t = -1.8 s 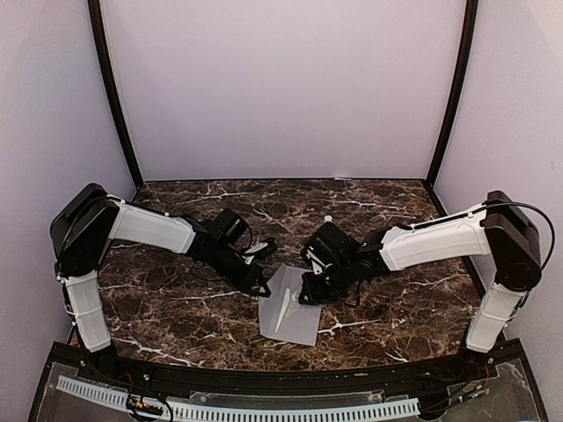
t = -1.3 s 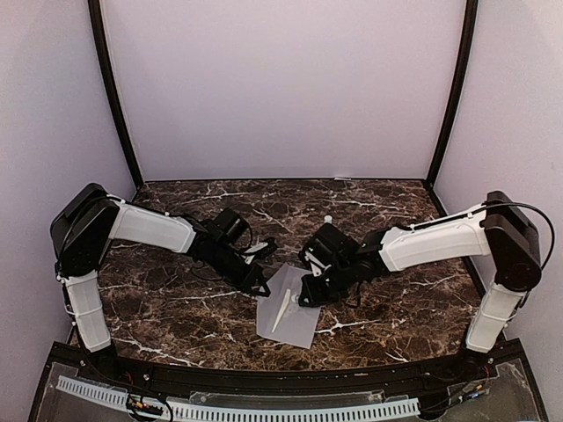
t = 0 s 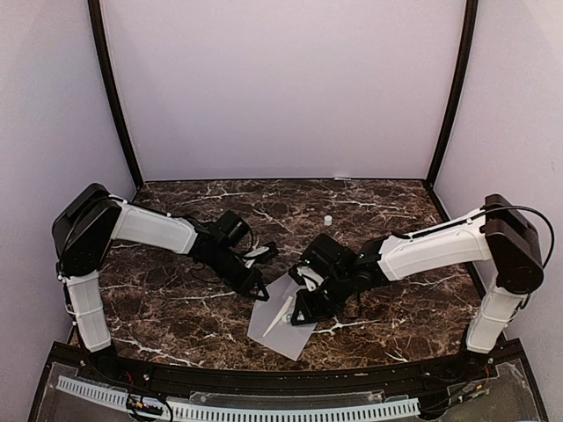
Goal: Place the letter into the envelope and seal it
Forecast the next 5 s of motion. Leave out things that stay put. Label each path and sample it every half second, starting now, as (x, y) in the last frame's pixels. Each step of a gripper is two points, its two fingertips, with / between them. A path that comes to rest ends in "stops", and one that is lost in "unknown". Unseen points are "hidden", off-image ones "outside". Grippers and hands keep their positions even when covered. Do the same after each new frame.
green and white glue stick: (301, 314) (304, 304) (307, 294) (306, 295) (301, 308) (301, 310) (304, 306) (310, 296) (309, 301) (306, 310) (304, 313)
robot's right gripper: (295, 321)/(301, 320) (300, 311)/(306, 310) (303, 299)/(309, 298) (302, 302)/(308, 301) (294, 321)/(301, 319) (293, 324)/(299, 323) (301, 314)/(307, 313) (307, 305)/(312, 304) (308, 300)/(314, 299) (304, 318)/(311, 316) (298, 327)/(305, 325)

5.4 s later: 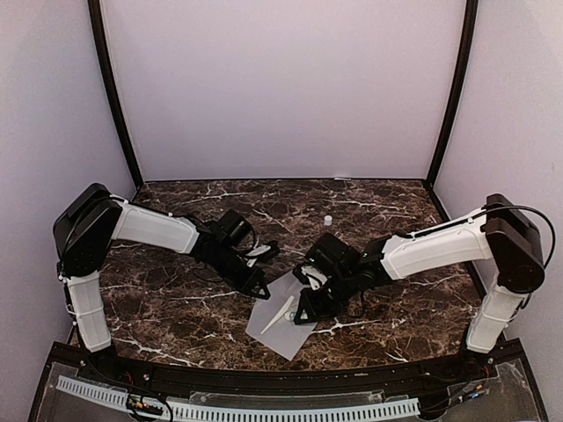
grey envelope with letter: (285, 313) (293, 302) (293, 293) (292, 296) stops
green and white glue stick: (304, 312) (311, 296) (309, 287) (322, 290) (323, 282) (316, 279) (308, 280) (301, 282) (298, 282) (297, 281) (297, 268)
robot's left gripper: (268, 297)/(268, 297) (268, 295)/(268, 295) (267, 294)/(267, 294) (267, 291)/(267, 291) (247, 254)/(262, 263) (256, 229)/(263, 230) (276, 266)/(279, 262) (285, 279)/(287, 276) (287, 284)/(290, 281) (287, 285)/(289, 284) (290, 273)/(291, 272)
robot's right gripper: (300, 322)/(306, 321) (307, 305)/(313, 304) (305, 295)/(311, 294) (313, 296)/(319, 296) (325, 291)/(330, 290) (304, 274)/(305, 272) (294, 287)/(294, 285) (294, 289)/(294, 287) (295, 290)/(295, 288) (295, 290)/(295, 288) (297, 280)/(297, 275)

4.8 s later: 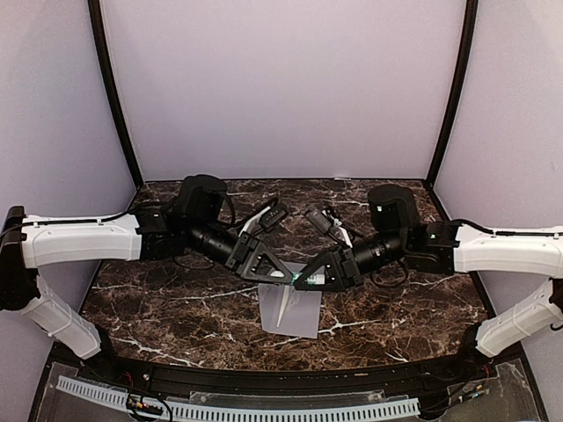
green and white glue stick: (297, 278) (297, 255) (297, 252) (298, 253) (301, 257) (316, 274) (311, 282) stops
robot's left gripper: (289, 281)/(290, 280) (290, 255)/(291, 255) (290, 256)/(290, 256) (290, 258)/(290, 257) (281, 262)/(286, 263) (249, 275)/(263, 273) (252, 289)/(265, 288) (263, 286)/(269, 287) stops
robot's right gripper: (295, 287)/(295, 282) (300, 265)/(300, 263) (299, 255)/(299, 255) (294, 258)/(294, 258) (297, 262)/(299, 261) (310, 278)/(316, 276) (306, 286)/(313, 283) (299, 285)/(306, 283) stops

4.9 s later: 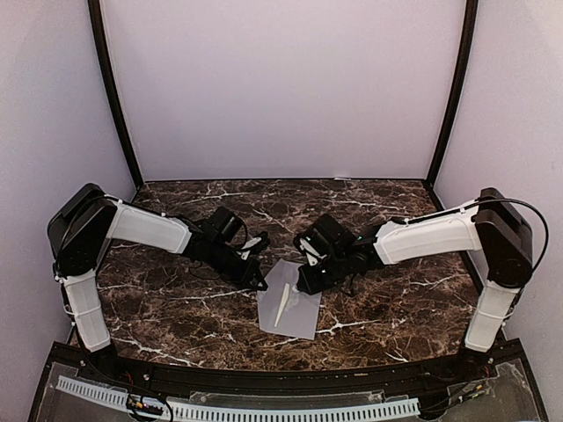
grey envelope with letter: (290, 300) (290, 303) (289, 305) (289, 303) (291, 298) (294, 294) (294, 287) (293, 293) (287, 305) (283, 313) (282, 315)
green and white glue stick: (308, 283) (306, 293) (303, 303) (302, 305) (304, 297) (306, 287) (305, 279) (308, 282) (308, 293) (304, 304) (300, 311)
robot's right gripper: (300, 286)/(307, 284) (301, 301)/(307, 298) (296, 316)/(302, 313) (296, 318)/(302, 314) (300, 306)/(306, 303) (304, 296)/(310, 293) (301, 288)/(307, 286) (302, 291)/(309, 289) (304, 305)/(310, 303) (299, 318)/(305, 315) (293, 324)/(299, 321)

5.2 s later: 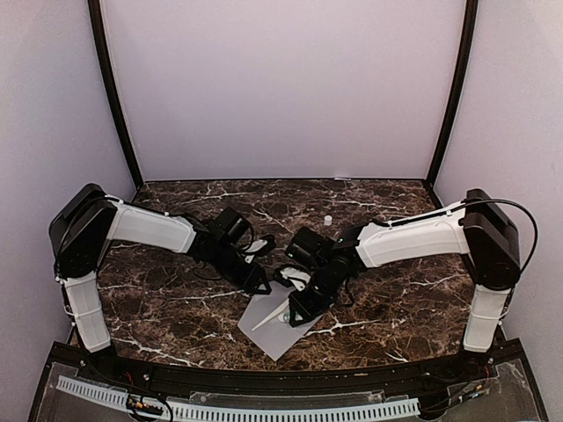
green and white glue stick: (298, 312) (298, 312) (297, 312) (297, 311) (302, 299) (302, 301) (301, 302) (296, 315) (306, 297) (308, 278) (303, 238)
robot's left gripper: (260, 287)/(269, 291) (252, 284)/(258, 287) (258, 317)/(261, 318) (264, 324)/(266, 325) (265, 324)/(266, 324) (266, 324)/(266, 324) (266, 324)/(266, 324) (266, 324)/(266, 324) (266, 324)/(266, 324) (264, 316)/(270, 318) (251, 231)/(268, 233)
robot's right gripper: (293, 324)/(298, 321) (291, 324)/(297, 321) (291, 324)/(296, 321) (291, 322)/(297, 319) (297, 310)/(303, 308) (301, 304)/(306, 302) (295, 312)/(301, 310) (290, 326)/(296, 323) (303, 308)/(309, 306) (305, 300)/(310, 298) (300, 240)/(305, 239)

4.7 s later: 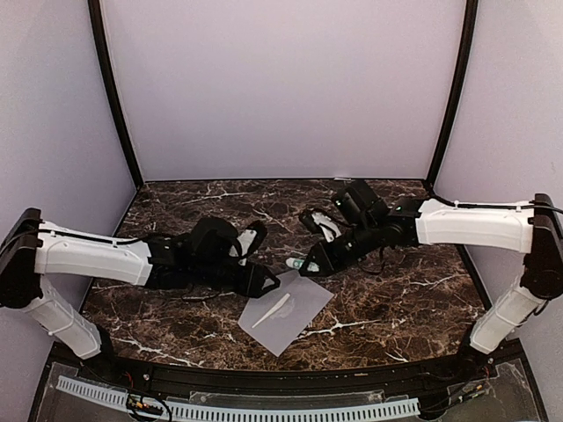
green and white glue stick: (307, 266) (300, 212) (286, 199) (281, 205) (277, 209) (280, 213) (288, 224) (291, 232) (292, 232) (303, 227) (317, 229)
robot's left gripper: (265, 279)/(278, 283) (249, 208)/(263, 207) (263, 203)/(272, 201) (269, 199)/(276, 195) (276, 198)/(278, 196) (278, 200)/(280, 199) (291, 213)/(293, 212) (296, 225)/(298, 225) (298, 224)/(300, 225) (292, 228)/(300, 230) (247, 231)/(262, 230)
robot's right gripper: (302, 272)/(307, 270) (293, 219)/(297, 217) (279, 205)/(282, 202) (269, 215)/(272, 212) (267, 216)/(270, 213) (267, 221)/(273, 214) (269, 242)/(277, 230) (272, 248)/(275, 243) (271, 249)/(272, 247) (281, 244)/(284, 243) (295, 233)/(299, 233)

